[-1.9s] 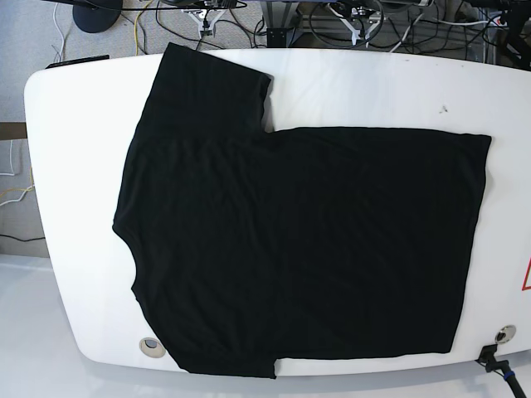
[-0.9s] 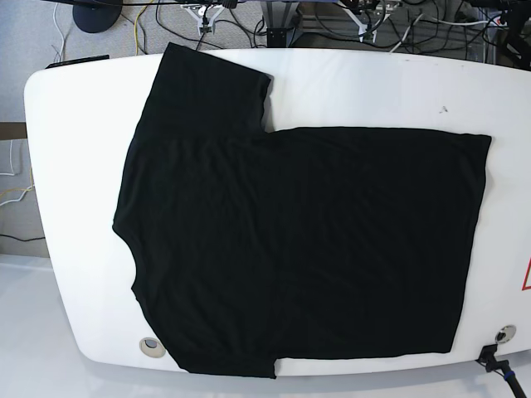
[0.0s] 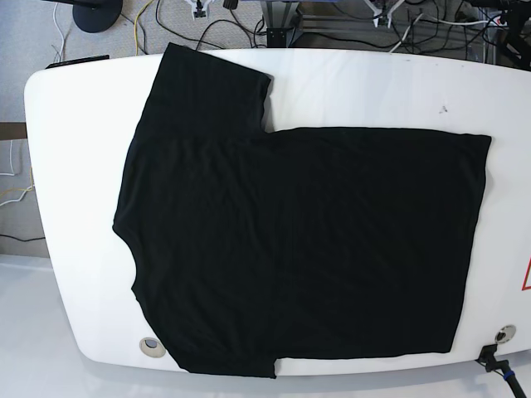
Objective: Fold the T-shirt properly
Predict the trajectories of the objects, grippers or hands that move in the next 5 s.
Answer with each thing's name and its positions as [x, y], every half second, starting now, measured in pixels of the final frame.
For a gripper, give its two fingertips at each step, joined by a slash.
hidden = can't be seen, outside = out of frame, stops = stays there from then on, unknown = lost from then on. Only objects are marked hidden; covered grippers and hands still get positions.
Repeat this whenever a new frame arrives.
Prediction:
robot's left gripper: [376, 4]/[376, 4] [402, 12]/[402, 11] [410, 5]/[410, 5] [410, 23]/[410, 23] [425, 63]/[415, 59] [432, 74]/[413, 65] [432, 82]/[413, 73] [431, 93]/[412, 84] [432, 98]/[413, 89] [445, 122]/[425, 113] [499, 147]/[480, 142]
robot's right gripper: outside outside outside [127, 9]/[127, 9] [129, 55]/[111, 57] [144, 77]/[125, 79] [174, 68]/[156, 69] [188, 74]/[171, 75] [190, 74]/[174, 75] [180, 75]/[178, 75] [178, 76]/[176, 77]

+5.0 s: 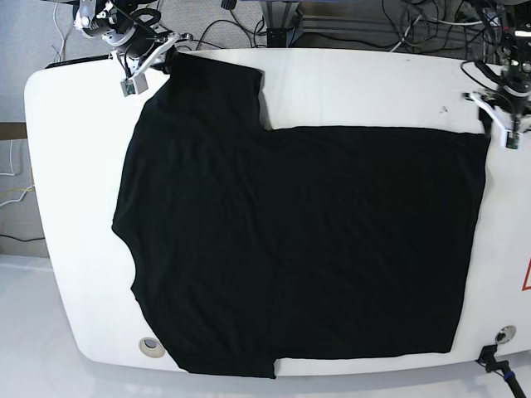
robot's left gripper: [499, 147]/[480, 142] [516, 167]/[498, 165] [515, 166]/[499, 162] [503, 171]/[489, 169] [489, 158]/[478, 157] [490, 158]/[478, 157] [485, 167]/[485, 167] [494, 175]/[485, 176] [508, 169]/[491, 170] [491, 159]/[476, 161] [472, 162]/[472, 162]
robot's right gripper: [178, 76]/[176, 77] [178, 77]/[177, 77] [177, 78]/[176, 78] [176, 80]/[174, 80] [175, 80]/[174, 80] [176, 82]/[175, 82] [176, 82]/[175, 82] [176, 91]/[174, 91] [177, 99]/[176, 100] stops

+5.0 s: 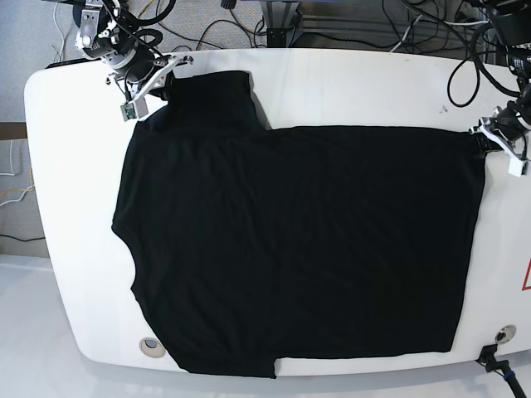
black T-shirt: [289, 234] [290, 235] [290, 235] [290, 235] [290, 235] [290, 235] [290, 235] [290, 235] [290, 235] [290, 230] [295, 215]
robot's left gripper: [472, 162]/[472, 162] [465, 153]/[465, 153] [477, 165]/[477, 165] [503, 164]/[493, 164] [507, 146]/[491, 148] [492, 144]/[476, 146] [482, 152]/[466, 153] [477, 153]/[472, 154] [475, 156]/[474, 156] [474, 138]/[474, 138] [479, 118]/[479, 118]
robot's right gripper: [175, 102]/[174, 103] [181, 121]/[179, 121] [179, 116]/[177, 116] [179, 116]/[177, 116] [179, 115]/[177, 115] [178, 115]/[177, 115] [178, 115]/[177, 115] [178, 116]/[176, 116] [178, 116]/[176, 116] [180, 97]/[178, 97] [187, 68]/[186, 68]

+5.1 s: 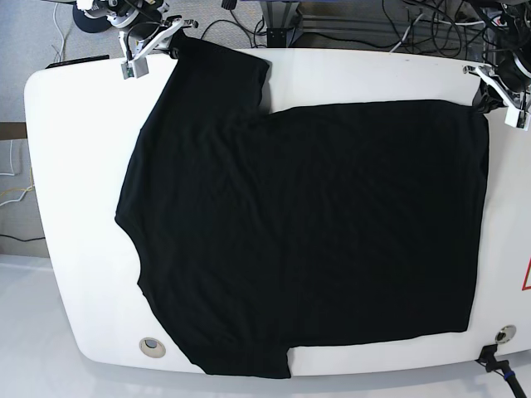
black T-shirt: [296, 212] [296, 211] [296, 211] [296, 211] [296, 211] [298, 208] [300, 205] [302, 201] [302, 214] [303, 231] [304, 243]
robot's left gripper: [478, 116]/[478, 116] [490, 113]/[490, 112] [506, 124]/[485, 122] [496, 125]/[474, 125] [480, 126]/[468, 126] [473, 125]/[472, 125] [472, 127]/[472, 127] [474, 104]/[473, 104] [487, 145]/[486, 145] [488, 182]/[487, 182] [469, 215]/[468, 215]
robot's right gripper: [188, 62]/[186, 62] [184, 69]/[183, 69] [186, 76]/[184, 77] [186, 77]/[184, 77] [186, 76]/[184, 77] [186, 76]/[184, 77] [186, 76]/[184, 76] [191, 60]/[189, 60] [176, 110]/[175, 110] [175, 161]/[173, 161] [168, 212]/[167, 211]

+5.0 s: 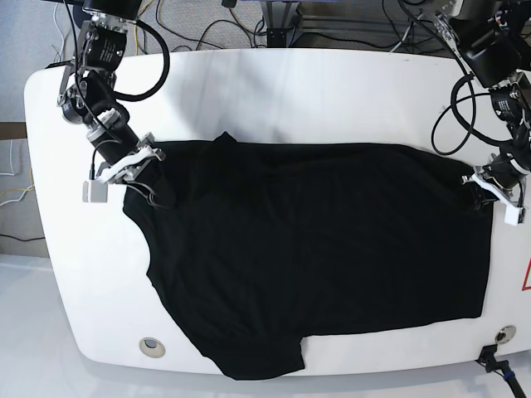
robot's left gripper: [469, 215]/[468, 215] [474, 239]/[473, 239] [471, 249]/[470, 249] [504, 259]/[484, 261] [500, 231]/[478, 227] [498, 209]/[476, 204] [492, 207]/[471, 202] [492, 215]/[472, 213] [510, 211]/[479, 212] [499, 199]/[469, 202] [479, 202]/[472, 202]
robot's right gripper: [168, 212]/[167, 211] [161, 241]/[160, 240] [158, 258]/[157, 258] [166, 275]/[139, 267] [135, 219]/[96, 219] [144, 180]/[106, 180] [159, 176]/[123, 176] [143, 173]/[141, 173] stops

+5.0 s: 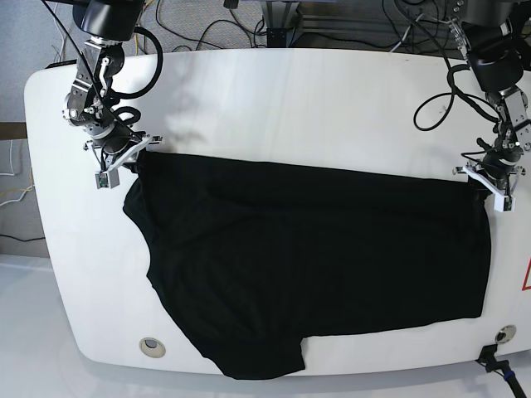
black T-shirt: [303, 253] [303, 240] [306, 210] [308, 180] [309, 166] stops
robot's left gripper: [479, 202]/[472, 202] [480, 185]/[474, 184] [463, 125]/[456, 123] [480, 94]/[474, 91] [494, 102]/[472, 93] [499, 103]/[476, 93] [501, 106]/[477, 95] [508, 126]/[472, 109] [509, 153]/[472, 134] [515, 206]/[476, 193] [508, 221]/[473, 216]
robot's right gripper: [144, 173]/[142, 172] [149, 146]/[147, 146] [144, 93]/[142, 93] [138, 78]/[136, 78] [139, 77]/[137, 77] [139, 69]/[137, 69] [139, 69]/[137, 69] [152, 71]/[125, 75] [150, 96]/[123, 101] [144, 180]/[116, 182] [164, 234]/[140, 233]

